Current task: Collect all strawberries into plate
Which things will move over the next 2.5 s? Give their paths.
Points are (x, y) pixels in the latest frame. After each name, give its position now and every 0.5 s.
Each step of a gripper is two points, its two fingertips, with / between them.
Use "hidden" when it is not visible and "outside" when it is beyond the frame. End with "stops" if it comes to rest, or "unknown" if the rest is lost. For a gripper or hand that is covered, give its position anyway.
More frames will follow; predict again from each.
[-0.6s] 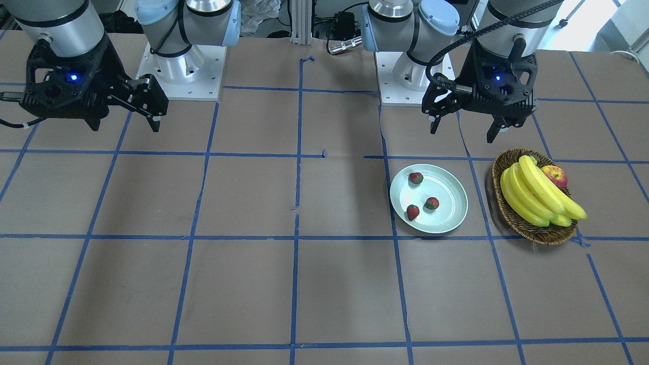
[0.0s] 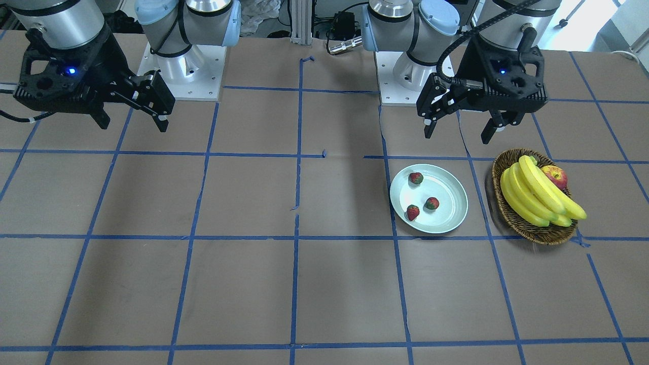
robot's left gripper: (482, 140)/(430, 136) (485, 139)/(434, 139) (488, 145)/(436, 146) (475, 146)/(425, 146) (465, 147)/(415, 146) (464, 146)/(415, 145)

